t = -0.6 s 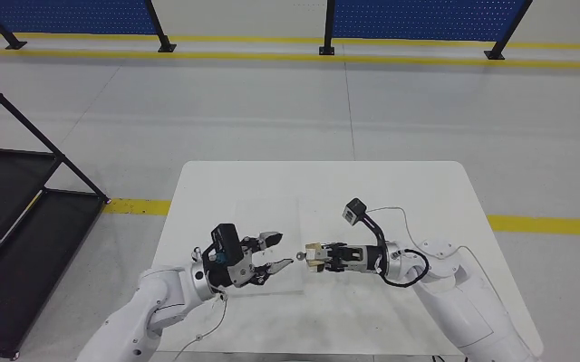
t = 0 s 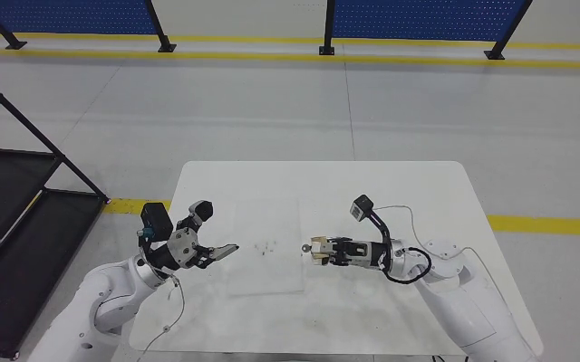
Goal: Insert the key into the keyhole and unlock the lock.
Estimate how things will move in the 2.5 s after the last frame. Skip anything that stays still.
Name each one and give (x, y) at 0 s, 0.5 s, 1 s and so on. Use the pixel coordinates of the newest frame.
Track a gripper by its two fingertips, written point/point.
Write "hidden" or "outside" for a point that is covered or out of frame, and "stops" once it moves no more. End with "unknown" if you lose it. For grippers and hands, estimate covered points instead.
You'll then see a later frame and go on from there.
brass padlock: (328, 250) (334, 251) (342, 250) (341, 251) stops
small silver key: (306, 248) (318, 249) (328, 248) (326, 248) stops
robot's right gripper: (311, 250)/(311, 250) (321, 251)/(322, 251) (330, 249)/(331, 249) (332, 248)/(336, 250) (330, 229)/(362, 246) (337, 215)/(372, 223)

